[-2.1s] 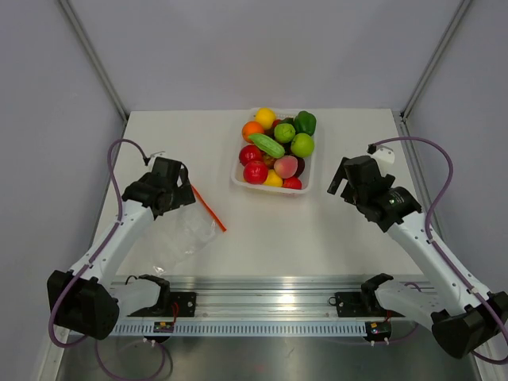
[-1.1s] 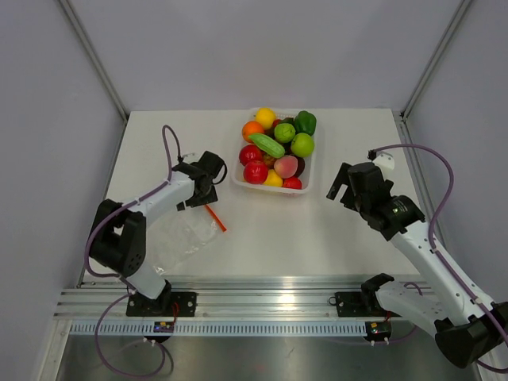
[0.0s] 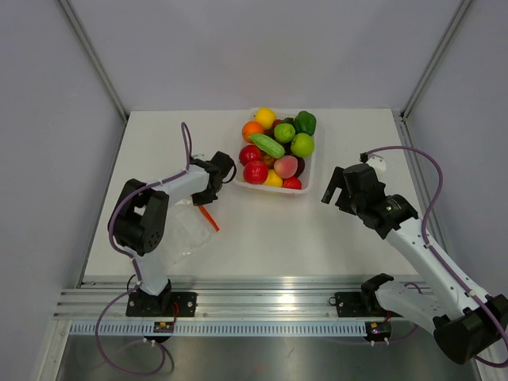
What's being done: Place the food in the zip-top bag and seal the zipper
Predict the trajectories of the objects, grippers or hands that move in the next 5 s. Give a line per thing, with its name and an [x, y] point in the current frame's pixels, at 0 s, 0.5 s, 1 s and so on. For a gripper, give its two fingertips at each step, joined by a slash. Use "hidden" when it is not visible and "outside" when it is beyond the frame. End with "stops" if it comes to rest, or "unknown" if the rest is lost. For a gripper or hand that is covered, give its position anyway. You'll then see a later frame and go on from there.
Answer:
clear zip-top bag with orange zipper: [177, 228] [190, 215] [196, 209] [205, 209] [216, 210] [229, 206] [230, 205] [227, 205] [221, 203] [201, 203] [202, 205]
robot's left gripper: [197, 204]/[197, 204] [204, 188]/[204, 188] [213, 192]/[213, 192] [210, 191]/[210, 191] [207, 196]/[207, 196] [211, 199]/[222, 197] [222, 195]/[225, 194] [213, 195]/[213, 195] [207, 197]/[207, 197] [202, 191]/[202, 191] [208, 193]/[208, 193]
robot's right gripper: [326, 194]/[354, 203] [295, 193]/[322, 197] [236, 192]/[262, 193] [219, 200]/[234, 200] [238, 198]/[238, 198] [241, 196]/[241, 196] [238, 197]/[238, 197] [253, 197]/[253, 197] [250, 185]/[275, 186] [252, 168]/[278, 170] [244, 173]/[269, 174]

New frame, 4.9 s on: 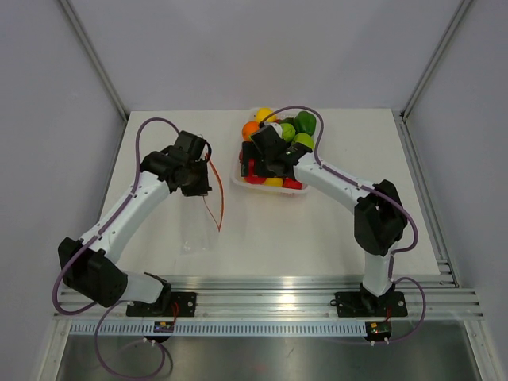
clear zip-top bag with orange zipper: [201, 205] [207, 205] [212, 205] [218, 204] [225, 204] [233, 204] [241, 200] [242, 199] [244, 190] [242, 190] [230, 189]
bright red apple: [256, 172] [256, 172] [261, 168] [254, 167] [242, 185] [250, 191] [246, 199] [242, 200] [240, 203] [238, 209] [230, 207]
robot's left gripper: [207, 193]/[207, 193] [214, 194]/[214, 194] [220, 195]/[220, 195] [226, 194]/[226, 194] [229, 193]/[229, 193] [237, 191]/[237, 191] [242, 188]/[242, 188] [240, 186]/[240, 186] [232, 178]/[232, 178] [220, 182]/[220, 182] [217, 179]/[217, 179]
robot's right gripper: [244, 172]/[269, 173] [247, 171]/[269, 172] [254, 165]/[276, 166] [242, 169]/[264, 169] [232, 185]/[254, 184] [240, 191]/[262, 190] [250, 182]/[269, 181] [253, 192]/[270, 191] [266, 183]/[266, 183] [266, 177]/[289, 178] [281, 159]/[306, 164]

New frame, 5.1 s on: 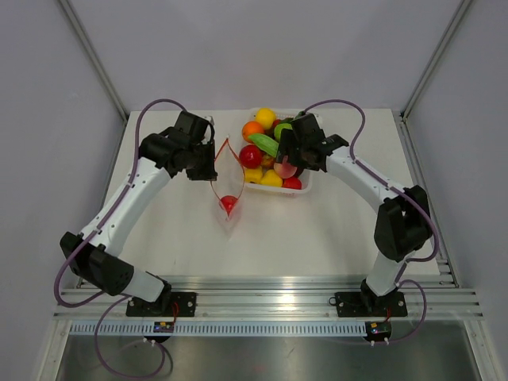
bright red apple: [229, 206] [220, 206] [213, 205] stops
pink peach: [286, 167] [286, 168] [287, 168] [276, 165] [256, 167] [246, 184] [228, 209] stops
light green bumpy cucumber: [267, 145] [267, 145] [269, 147] [275, 158] [278, 163] hidden hidden [278, 164] [278, 164] [280, 158] [271, 153]
robot's left gripper: [215, 178]/[215, 178] [206, 170]/[206, 170] [218, 180]/[218, 180] [232, 183]/[232, 183] stops
robot's right gripper: [279, 160]/[303, 165] [277, 162]/[299, 166] [281, 165]/[300, 169] [283, 156]/[302, 160] [244, 166]/[264, 166] [240, 178]/[262, 179] [254, 169]/[272, 169] [272, 167]/[296, 161] [270, 169]/[289, 156] [273, 163]/[283, 156] [272, 144]/[285, 142]

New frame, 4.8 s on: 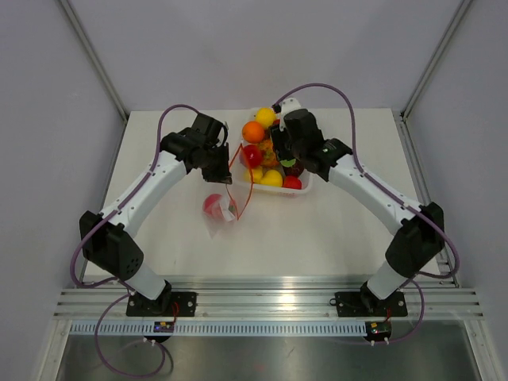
clear zip-top bag with orange zipper: [225, 192] [227, 193] [227, 193] [227, 193] [228, 192] [224, 175] [234, 188] [239, 197] [238, 199] [216, 189] [219, 195]
bright red apple: [214, 206] [214, 206] [214, 206] [212, 206] [213, 206] [210, 193] [232, 210] [243, 219] [242, 220] [201, 208] [207, 214]
pink peach: [224, 208] [224, 209] [224, 209] [223, 209] [223, 209] [221, 194] [237, 206] [245, 214] [245, 215] [214, 207] [222, 207]
light green bumpy cucumber: [283, 149] [254, 158] [247, 170] [241, 186] [227, 191] [219, 175] [230, 190] [236, 199] [236, 199] [209, 191] [215, 194]
robot's left gripper: [231, 182]/[231, 182] [233, 181]/[233, 181] [233, 181]/[233, 181] [231, 180]/[231, 180] [232, 179]/[232, 179] [222, 172]/[222, 172] [199, 166]/[204, 165] [212, 182]/[222, 182] [215, 196]/[216, 195] [201, 163]/[201, 163] [209, 185]/[209, 185]
robot's right gripper: [276, 148]/[289, 144] [249, 156]/[261, 157] [237, 168]/[249, 170] [232, 178]/[256, 181] [247, 171]/[268, 173] [253, 181]/[253, 181] [241, 178]/[241, 178] [242, 187]/[242, 187] [242, 187]/[242, 187] [237, 186]/[237, 186] [241, 189]/[257, 190]

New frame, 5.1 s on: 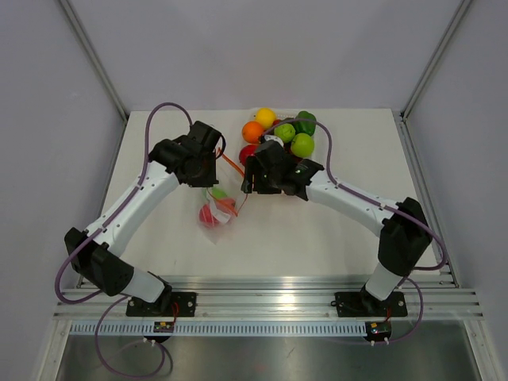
dark red apple: [251, 156] [251, 156] [251, 157] [251, 157] [255, 156] [251, 159] [235, 180] [219, 182] stops
robot's right gripper: [243, 187]/[261, 188] [261, 150]/[284, 159] [247, 148]/[265, 163] [243, 150]/[259, 164] [249, 149]/[263, 162] [243, 154]/[261, 162] [225, 176]/[248, 180] [237, 168]/[254, 170] [288, 145]/[311, 152] [290, 147]/[316, 147] [291, 143]/[316, 141]

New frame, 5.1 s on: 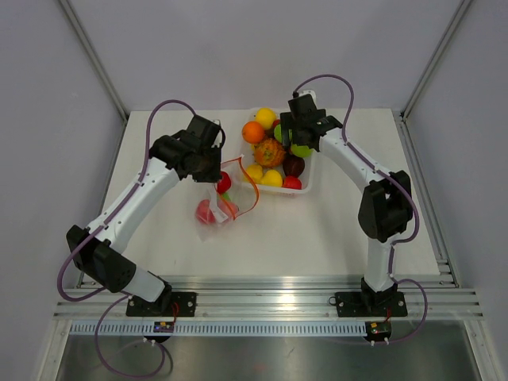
round wrinkled green fruit: [285, 133] [285, 133] [285, 133] [284, 133] [283, 132] [276, 137] [248, 177] [242, 203] stops
robot's right gripper: [289, 140]/[314, 138] [275, 126]/[299, 122] [273, 132]/[294, 128] [275, 134]/[293, 130] [277, 131]/[295, 128] [256, 142]/[276, 137] [231, 180]/[251, 174] [252, 165]/[274, 161] [286, 149]/[313, 149] [292, 144]/[317, 144] [294, 146]/[314, 146]

